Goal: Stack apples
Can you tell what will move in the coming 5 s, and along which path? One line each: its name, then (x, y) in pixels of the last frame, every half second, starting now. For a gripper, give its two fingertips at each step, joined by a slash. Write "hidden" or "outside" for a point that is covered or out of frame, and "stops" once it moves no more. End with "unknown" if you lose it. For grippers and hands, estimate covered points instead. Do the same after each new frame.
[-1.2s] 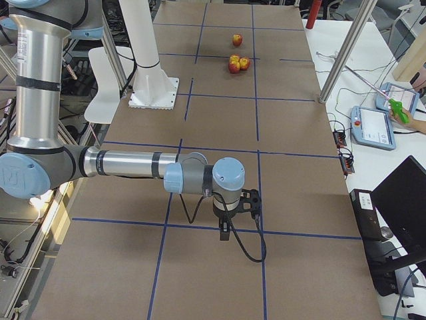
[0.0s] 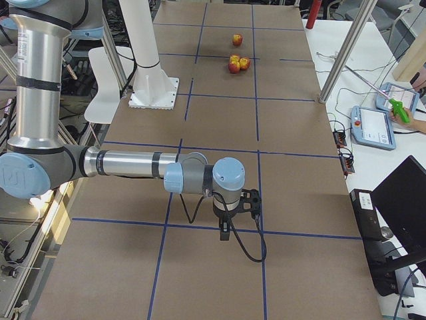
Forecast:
red-yellow apple: (237, 40) (237, 40) (237, 40) (237, 40) (237, 40) (239, 38) (242, 37) (244, 45) (240, 53) (239, 54) (238, 55)
right gripper: outside outside (240, 33)/(240, 30) (238, 37)/(239, 34) (237, 41)/(238, 37) (238, 40)/(239, 36) (241, 39)/(242, 35) (244, 47)/(244, 44) (240, 55)/(241, 51) stops

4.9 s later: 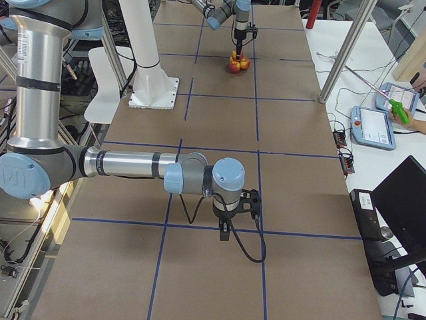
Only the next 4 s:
right gripper: (238, 58)/(238, 53) (246, 46)/(246, 42) (252, 38)/(252, 34) outside outside outside outside outside outside

